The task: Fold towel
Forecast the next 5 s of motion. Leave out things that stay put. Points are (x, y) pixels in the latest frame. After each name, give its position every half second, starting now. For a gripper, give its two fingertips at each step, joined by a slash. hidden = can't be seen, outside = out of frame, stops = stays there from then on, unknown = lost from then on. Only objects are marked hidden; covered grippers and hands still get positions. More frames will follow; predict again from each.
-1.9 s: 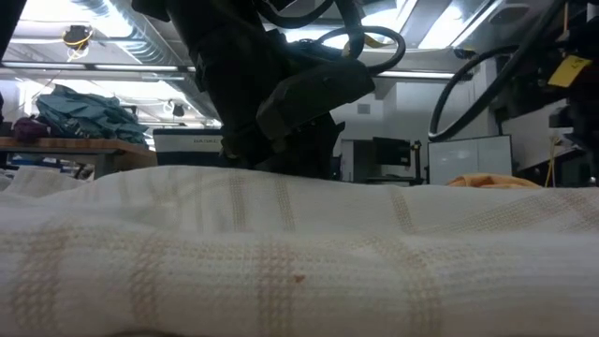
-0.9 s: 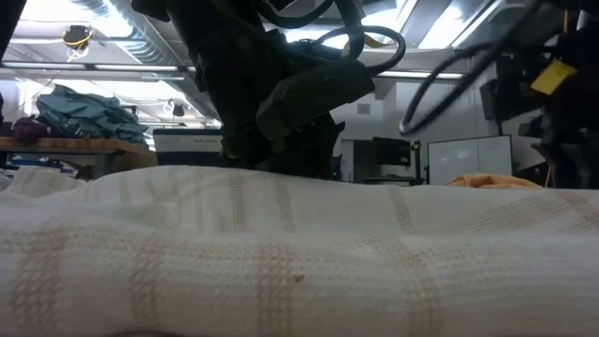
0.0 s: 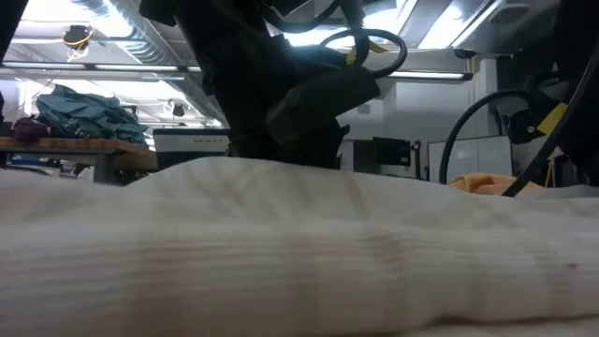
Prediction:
white towel with tan stripes: (314, 248) (314, 248) (313, 248) (311, 248) (309, 248) (309, 248) (309, 248) (305, 249) (302, 249) stops
left gripper: (323, 222)/(336, 219) (321, 222)/(334, 219) (320, 222)/(333, 219) (323, 219)/(337, 215) (345, 198)/(362, 192) (403, 156)/(424, 147) (433, 147)/(453, 137) (444, 162)/(463, 150) (433, 142)/(450, 131) (406, 99)/(421, 90) (379, 56)/(391, 50)
right gripper: (597, 213)/(597, 213) (590, 208)/(597, 209) (586, 200)/(597, 201) (597, 180)/(597, 181) outside outside outside outside outside outside outside

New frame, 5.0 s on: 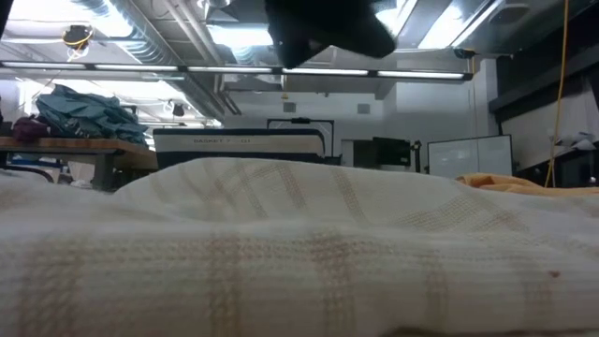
left gripper: (379, 56)/(391, 50) (385, 100)/(405, 85) (380, 115)/(402, 95) (363, 130)/(381, 111) (358, 141)/(374, 129) (389, 155)/(413, 138) (403, 190)/(431, 176) (407, 207)/(436, 197) (410, 209)/(441, 199) stops
right gripper: outside outside outside (576, 165)/(597, 168) outside (550, 142)/(561, 177) (533, 167)/(554, 197) (517, 178)/(544, 203) (506, 189)/(540, 207) (490, 197)/(531, 212) (490, 198)/(503, 205)

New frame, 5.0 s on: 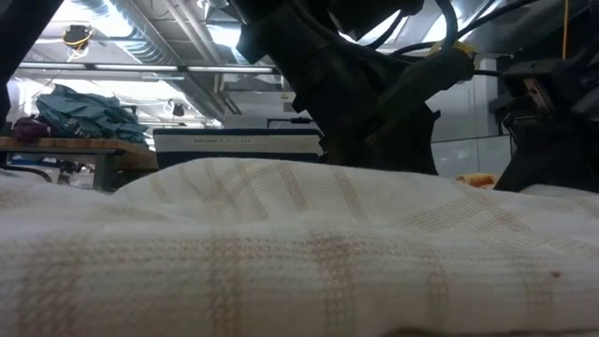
left gripper: (412, 211)/(444, 200) (424, 197)/(453, 188) (422, 194)/(453, 185) (420, 192)/(449, 185) (386, 184)/(406, 174) (300, 195)/(316, 189) (275, 204)/(290, 201) (271, 207)/(284, 206) (271, 207)/(284, 205) (275, 207)/(288, 206) (280, 207)/(293, 206)
right gripper: (490, 198)/(503, 205) (496, 195)/(504, 201) (508, 181)/(515, 187) (533, 197)/(543, 203) (560, 209)/(569, 213) (566, 212)/(575, 216) (566, 213)/(575, 216) (565, 213)/(574, 216) (564, 213)/(573, 216) stops

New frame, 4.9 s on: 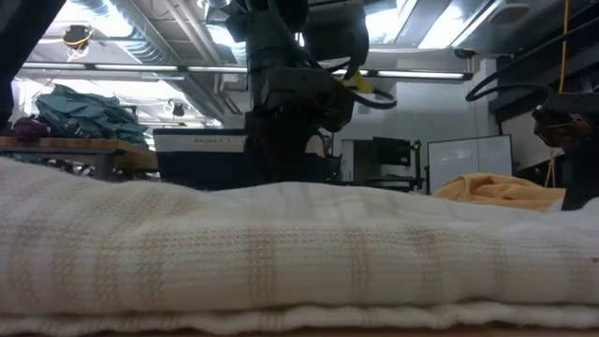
white towel with tan stripes: (296, 254) (296, 254) (296, 253) (298, 251) (298, 250) (298, 250) (298, 249) (299, 245) (299, 241) (328, 232) (350, 227)
left gripper: (279, 207)/(292, 206) (284, 206)/(296, 205) (288, 206)/(300, 205) (288, 204)/(301, 203) (281, 190)/(293, 188) (280, 147)/(292, 139) (279, 125)/(293, 111) (277, 181)/(307, 173) (276, 238)/(320, 234) (223, 224)/(247, 222) (218, 176)/(232, 170)
right gripper: (560, 213)/(569, 216) (560, 213)/(569, 216) (563, 213)/(572, 216) (576, 213)/(587, 217) (585, 211)/(597, 214) (583, 201)/(597, 203) (582, 193)/(597, 194) outside outside outside outside

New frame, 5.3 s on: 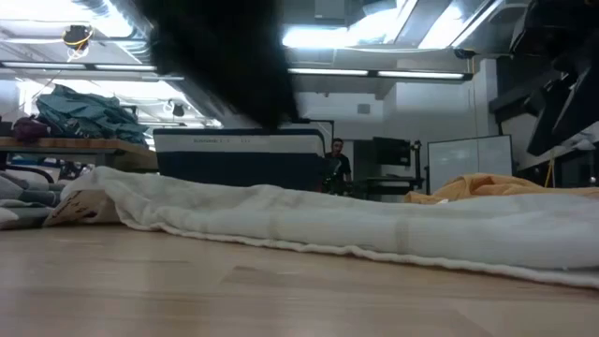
white towel with tan stripes: (350, 227) (350, 227) (350, 227) (350, 227) (350, 227) (358, 229) (378, 234) (388, 237) stops
left gripper: (271, 130)/(295, 120) (393, 101)/(433, 77) (428, 122)/(476, 103) (428, 125)/(474, 109) (431, 126)/(478, 109) (453, 155)/(515, 130) (491, 250)/(552, 224) (511, 321)/(539, 302) (501, 282)/(528, 266) (517, 297)/(550, 283) (529, 335)/(569, 335)
right gripper: (532, 154)/(553, 143) (533, 122)/(572, 191) (541, 119)/(576, 198) (545, 105)/(566, 197) (534, 100)/(558, 198) (561, 140)/(584, 206) (597, 181)/(597, 213) outside outside outside outside

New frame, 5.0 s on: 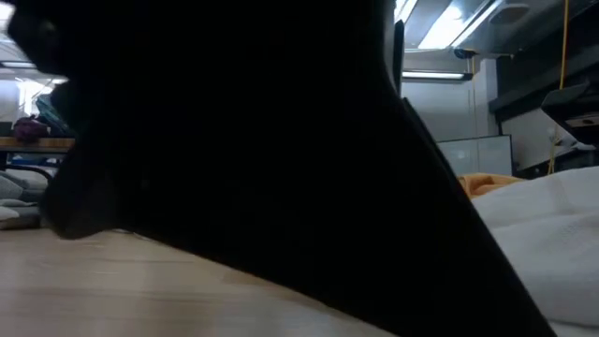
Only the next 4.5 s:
white towel with tan stripes: (388, 237) (388, 237) (388, 236) (393, 248) (328, 136) (314, 187) (286, 170) (231, 180) (213, 192) (213, 212)
left gripper: (529, 335)/(569, 335) (542, 335)/(573, 335) (515, 308)/(537, 293) (556, 296)/(577, 282) outside outside outside outside (38, 86)/(49, 75) (5, 134)/(16, 128)
right gripper: outside outside outside outside outside outside outside (345, 75)/(356, 82) (290, 111)/(300, 115) (278, 118)/(285, 124)

